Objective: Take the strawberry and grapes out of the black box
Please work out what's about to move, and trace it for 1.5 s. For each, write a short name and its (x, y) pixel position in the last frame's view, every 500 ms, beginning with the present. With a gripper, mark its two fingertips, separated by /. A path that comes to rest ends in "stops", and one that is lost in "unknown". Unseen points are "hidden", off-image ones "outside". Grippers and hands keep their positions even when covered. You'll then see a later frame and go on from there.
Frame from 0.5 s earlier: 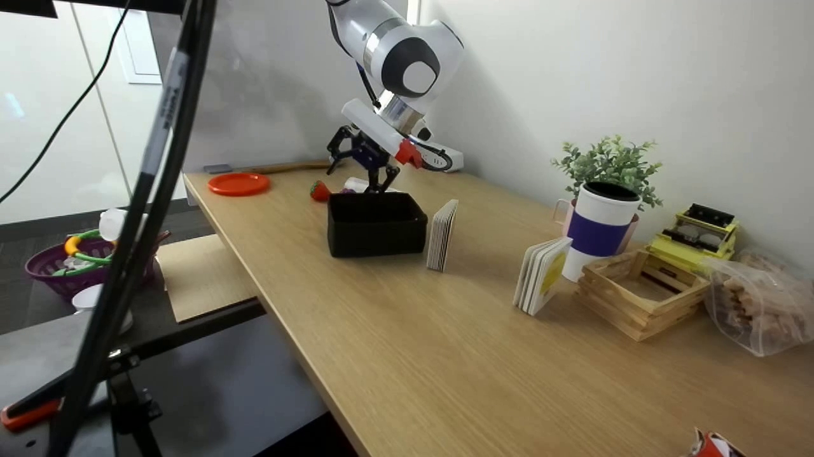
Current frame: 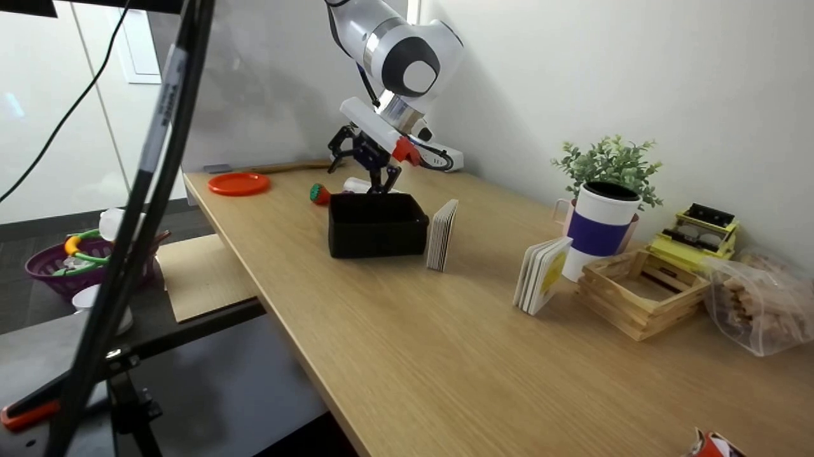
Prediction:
gripper: (364, 200)/(332, 175) (372, 197)/(341, 174) (373, 173)/(343, 154) (377, 160)/(350, 142)

